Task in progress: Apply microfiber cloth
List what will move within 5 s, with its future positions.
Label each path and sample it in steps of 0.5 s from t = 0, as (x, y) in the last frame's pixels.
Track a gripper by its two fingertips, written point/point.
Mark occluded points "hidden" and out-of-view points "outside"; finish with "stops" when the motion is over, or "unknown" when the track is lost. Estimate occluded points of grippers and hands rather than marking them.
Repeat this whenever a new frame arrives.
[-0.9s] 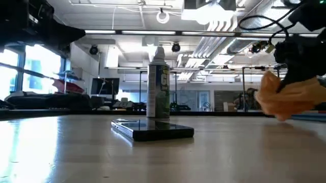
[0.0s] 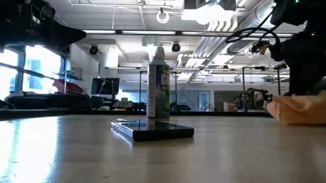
left gripper: (86, 34)/(68, 52) (86, 29)/(68, 48) (86, 26)/(68, 46) (86, 30)/(68, 48) (87, 35)/(67, 52) (85, 34)/(67, 52) (78, 30)/(66, 53) (73, 25)/(66, 51) (80, 31)/(67, 51) (81, 44)/(67, 58) (81, 44)/(67, 58)
right gripper: (290, 105)/(298, 106) (260, 71)/(280, 73) (242, 48)/(270, 57) (247, 40)/(270, 62) (253, 37)/(272, 63) (253, 44)/(275, 66) (253, 49)/(277, 69) stops

